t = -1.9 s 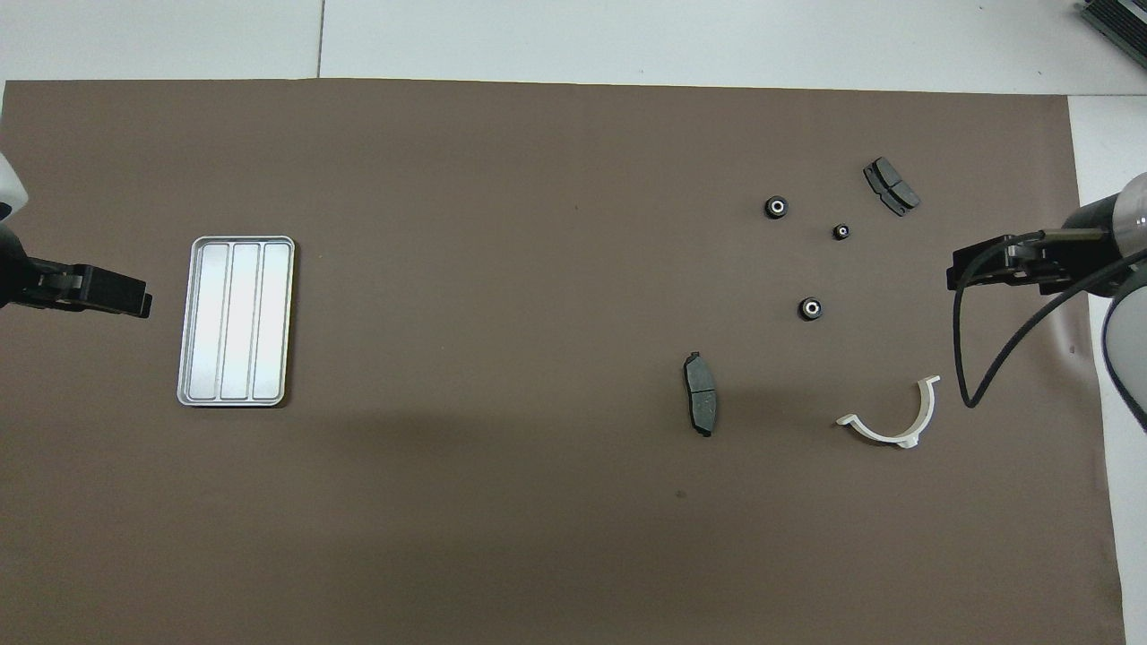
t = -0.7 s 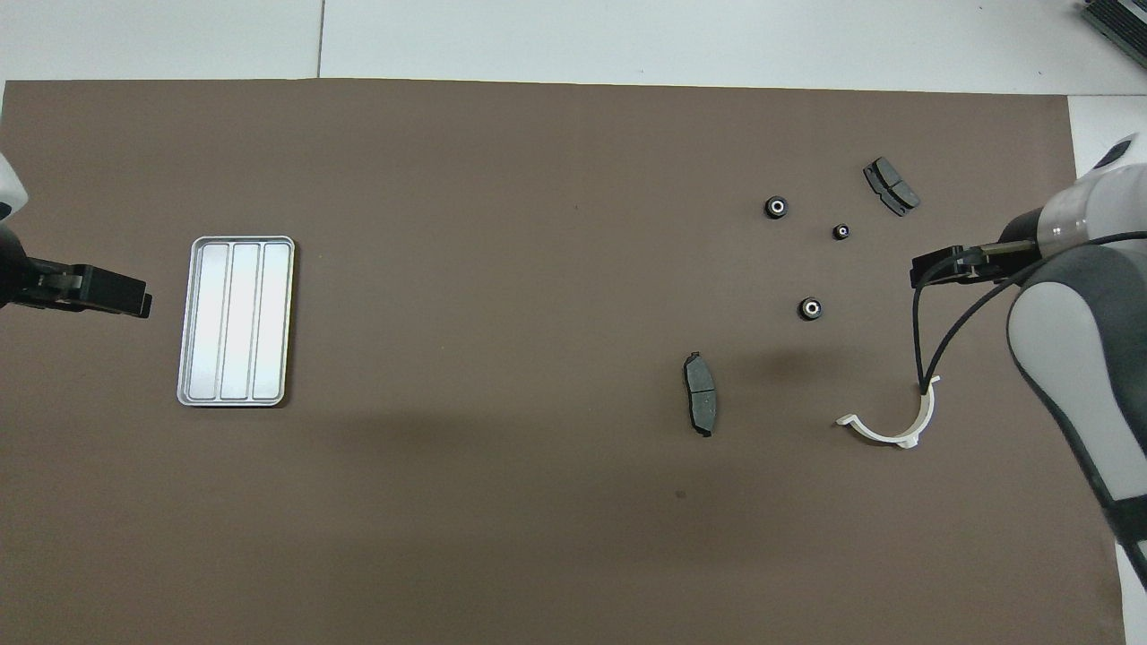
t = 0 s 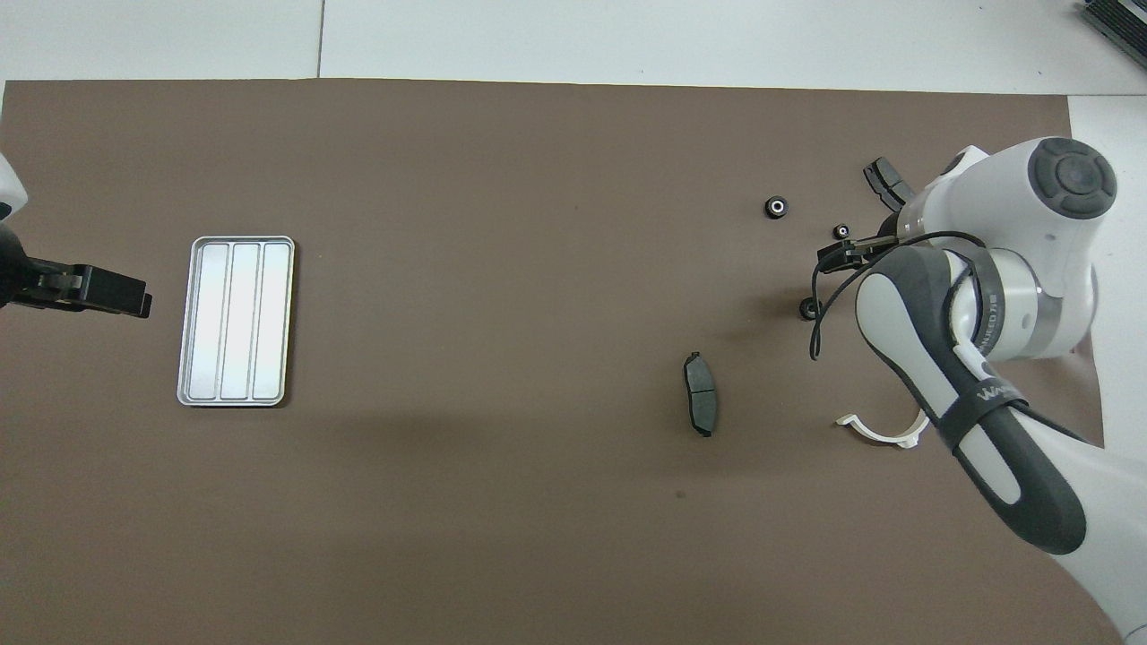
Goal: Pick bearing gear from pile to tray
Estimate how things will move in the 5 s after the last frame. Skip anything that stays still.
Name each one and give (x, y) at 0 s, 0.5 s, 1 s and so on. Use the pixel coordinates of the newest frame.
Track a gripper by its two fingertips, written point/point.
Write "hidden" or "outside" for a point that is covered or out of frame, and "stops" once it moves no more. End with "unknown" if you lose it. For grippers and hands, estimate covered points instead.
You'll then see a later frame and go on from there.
robot's left gripper: (138, 304)/(40, 297) (138, 304)/(40, 297) (138, 304)/(40, 297) (138, 304)/(40, 297) (138, 304)/(40, 297) (138, 304)/(40, 297) (138, 304)/(40, 297) (138, 304)/(40, 297) (140, 304)/(42, 297) (195, 281)/(102, 276) (294, 253)/(214, 259)
robot's right gripper: (894, 256)/(830, 263) (839, 276)/(779, 285) (839, 285)/(787, 292) (833, 298)/(791, 301) (828, 305)/(796, 307) (822, 306)/(800, 307) (811, 272)/(787, 272) (695, 252)/(670, 254) (584, 284)/(559, 289) (509, 276)/(485, 284) (442, 318)/(419, 329)

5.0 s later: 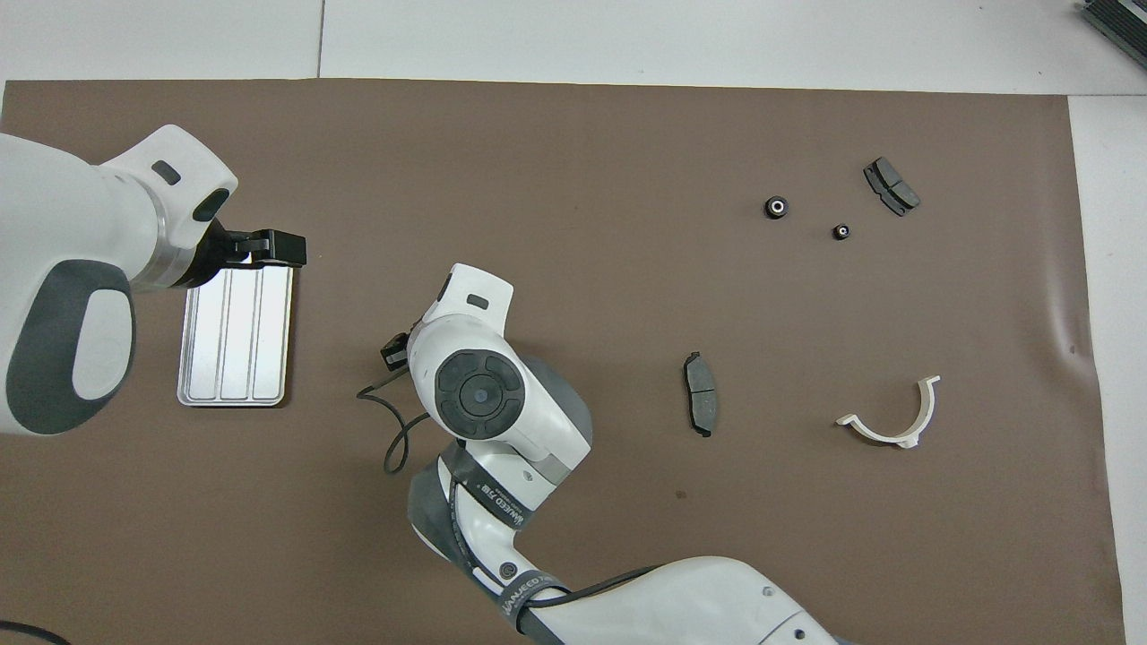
robot's left gripper: (292, 256)/(210, 261) (297, 250)/(219, 256) (298, 250)/(219, 257) (337, 244)/(263, 255) (442, 294)/(379, 306) (462, 320)/(405, 334) (454, 324)/(415, 334) (455, 310)/(413, 320) (453, 316)/(415, 325) (445, 319)/(422, 325) (358, 285)/(333, 288)
robot's right gripper: (446, 316)/(423, 326) (431, 318)/(408, 328) (449, 314)/(421, 325) (492, 291)/(462, 300) (687, 219)/(658, 223) (809, 224)/(780, 223) (884, 229)/(855, 229) (870, 224)/(841, 225) (861, 222)/(832, 222) (856, 231)/(832, 232) (851, 234)/(835, 235)

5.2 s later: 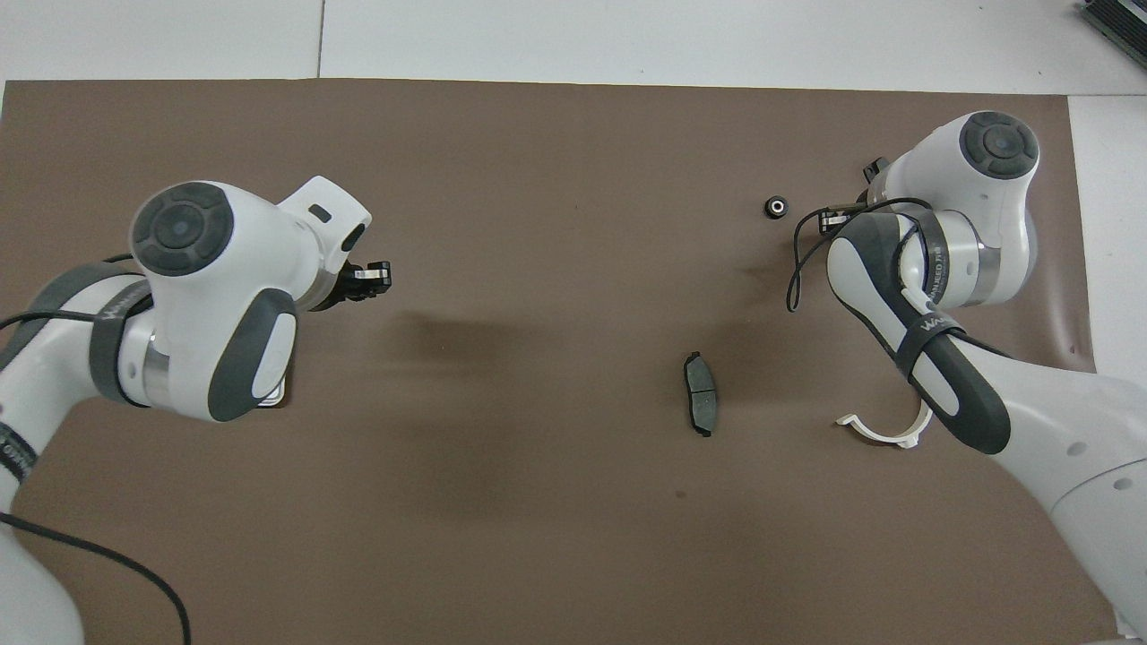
black bearing gear: hidden (221, 307) (230, 332) (246, 339) (247, 333) (247, 333) (247, 333) hidden hidden hidden hidden
robot's left gripper: (304, 280)/(277, 283) (215, 313)/(190, 312) (245, 345)/(220, 344) (253, 333)/(218, 332) (260, 314)/(193, 315) (236, 250)/(164, 263) (353, 257)/(283, 270) (446, 308)/(401, 318) (450, 328)/(420, 335) (450, 314)/(421, 321) (446, 315)/(424, 321)
robot's right gripper: (839, 233)/(824, 234) (747, 216)/(731, 220) (594, 234)/(579, 241) (485, 282)/(471, 290) (442, 308)/(428, 317) (452, 308)/(428, 325) (496, 277)/(472, 293) (683, 206)/(658, 213) (812, 177)/(782, 183) (804, 180)/(775, 186) (784, 199)/(755, 206)

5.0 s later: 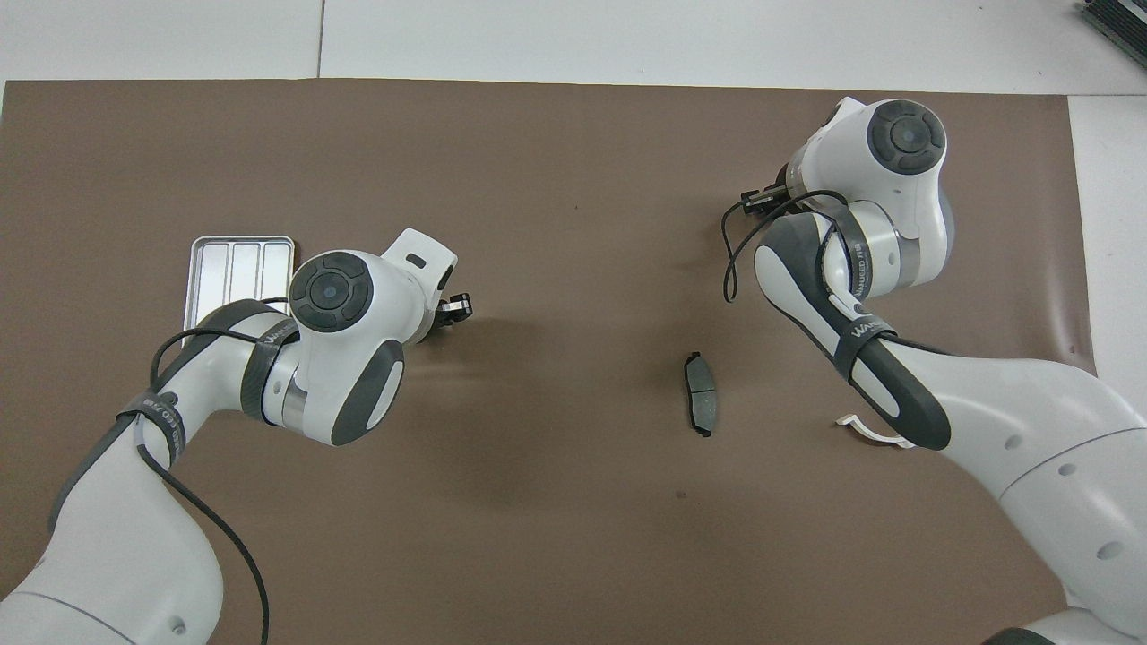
robot's left gripper: (448, 314)/(422, 321) (440, 315)/(425, 319) (321, 269)/(304, 273) (192, 264)/(175, 265) (224, 288)/(208, 289) (243, 287)/(186, 290) (269, 266)/(200, 273) (292, 263)/(218, 274) (323, 258)/(244, 272) (316, 255)/(234, 269) (311, 253)/(229, 267)
robot's right gripper: (784, 198)/(755, 205) (786, 201)/(757, 208) (802, 205)/(773, 212) (802, 198)/(772, 205) (800, 202)/(771, 209) (791, 207)/(762, 214) (786, 208)/(766, 213) (766, 202)/(746, 208) (628, 202)/(608, 214) (493, 255)/(473, 268) (463, 317)/(444, 330)

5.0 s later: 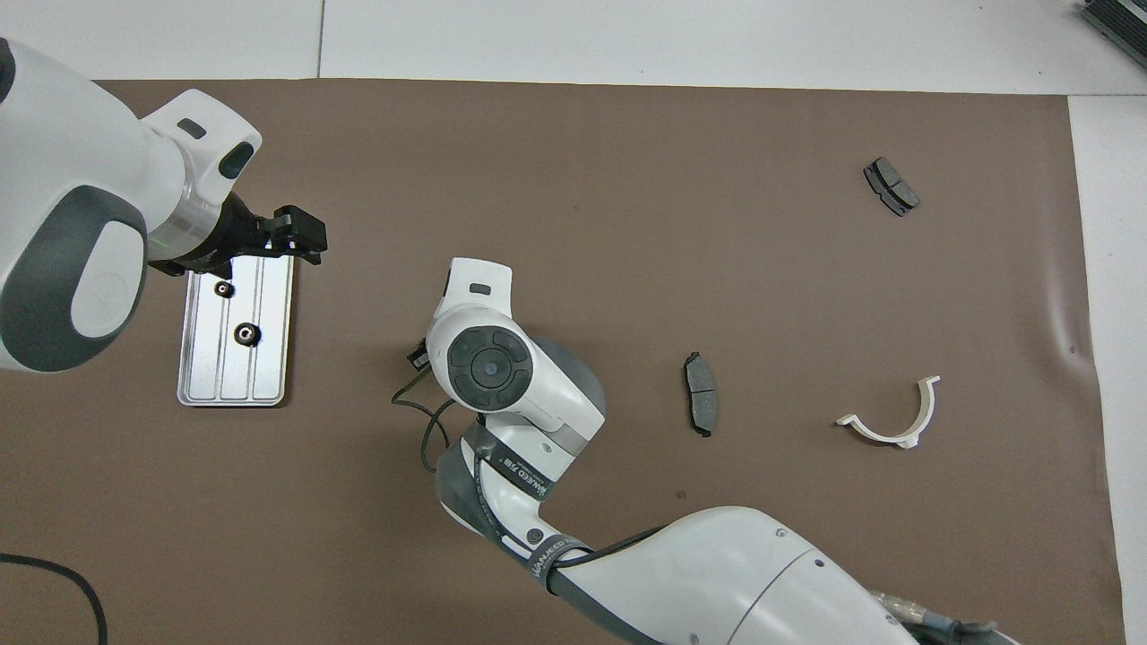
robot's left gripper: (311, 253)/(229, 268) (312, 250)/(231, 265) (349, 245)/(275, 260) (431, 275)/(365, 292) (477, 310)/(417, 329) (480, 314)/(421, 333) (483, 319)/(434, 337) (474, 316)/(441, 327) (470, 315)/(442, 325) (455, 306)/(433, 313) (330, 270)/(303, 275)
robot's right gripper: (464, 315)/(445, 329) (482, 304)/(459, 319) (561, 263)/(535, 276) (795, 221)/(764, 232) (959, 257)/(922, 263) (1033, 282)/(949, 292) (1089, 284)/(997, 288) (1111, 284)/(1017, 287) (1107, 278)/(1014, 280) (1098, 300)/(1009, 300) (1094, 300)/(1005, 301)

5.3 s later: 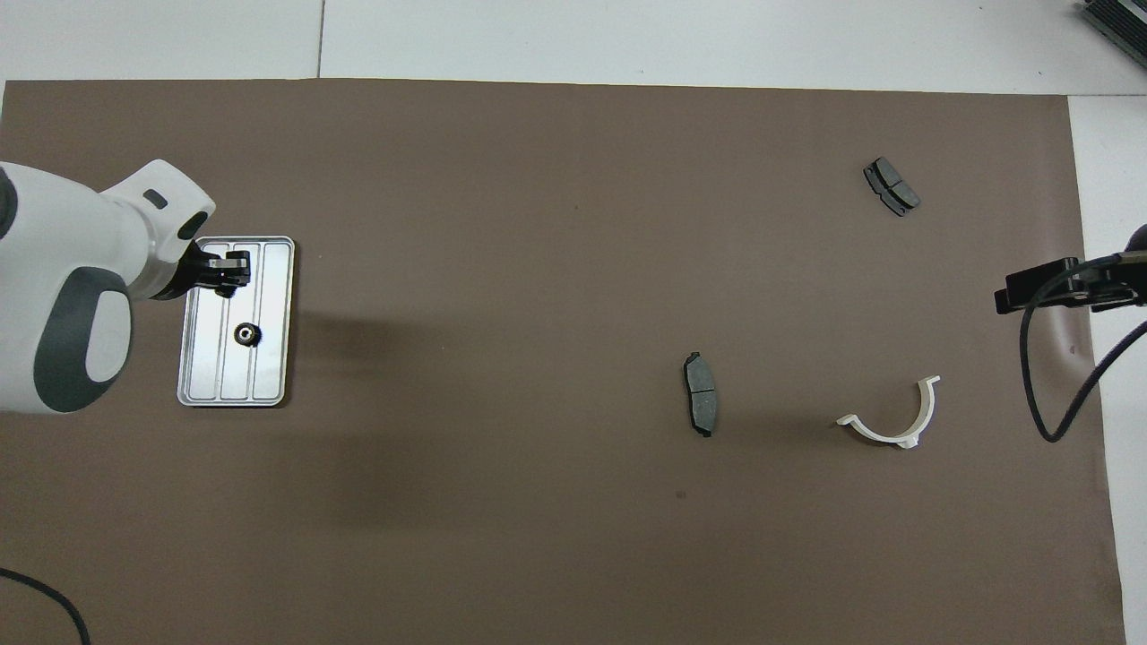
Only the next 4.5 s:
black bearing gear: hidden (183, 327) (209, 357) (215, 364) stops
robot's left gripper: (240, 275)/(213, 278) (191, 333)/(165, 336) (213, 356)/(189, 359) (235, 348)/(172, 354) (243, 319)/(169, 319) (285, 355)/(210, 351) (220, 331)/(133, 337) (153, 283)/(59, 295) (155, 304)/(62, 312) (142, 313)/(47, 320)

